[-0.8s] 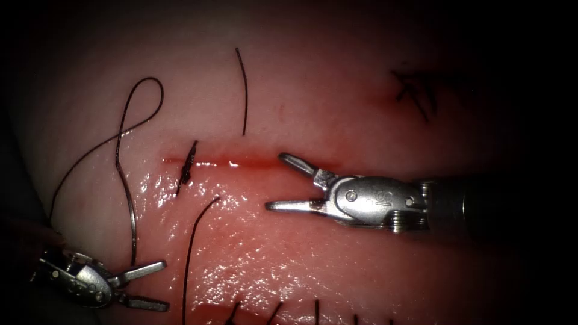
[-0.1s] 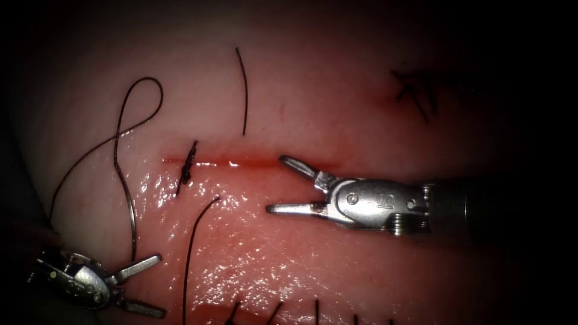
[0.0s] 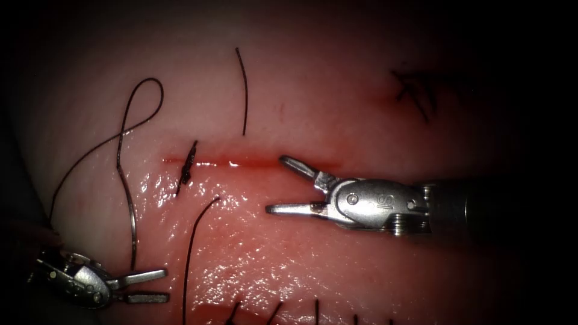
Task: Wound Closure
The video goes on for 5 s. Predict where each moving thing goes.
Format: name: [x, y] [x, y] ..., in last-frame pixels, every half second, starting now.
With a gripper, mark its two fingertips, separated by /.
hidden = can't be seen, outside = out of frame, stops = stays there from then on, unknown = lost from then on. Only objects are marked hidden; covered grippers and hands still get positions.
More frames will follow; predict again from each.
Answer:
curved suture needle: [133, 224] [119, 206] [100, 148] [99, 123] [101, 138] [95, 153] [91, 159] [92, 180] [95, 219] stops
left gripper: [166, 273]/[168, 298] [156, 254]/[156, 270] [141, 187]/[141, 199] [141, 164]/[138, 174] [138, 168]/[126, 199] [127, 157]/[101, 224] [119, 147]/[84, 237] [100, 142]/[71, 228] [69, 152]/[56, 215] [90, 192]/[88, 219] [123, 218]/[120, 243]

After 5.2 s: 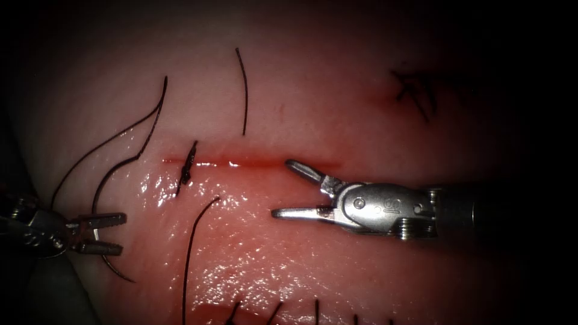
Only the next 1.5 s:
left gripper: [126, 218]/[122, 251] [143, 208]/[126, 288] [178, 231]/[160, 296] [199, 245]/[181, 301]
right gripper: [286, 162]/[272, 213] [292, 157]/[278, 207] [295, 157]/[282, 206] [297, 156]/[284, 205]

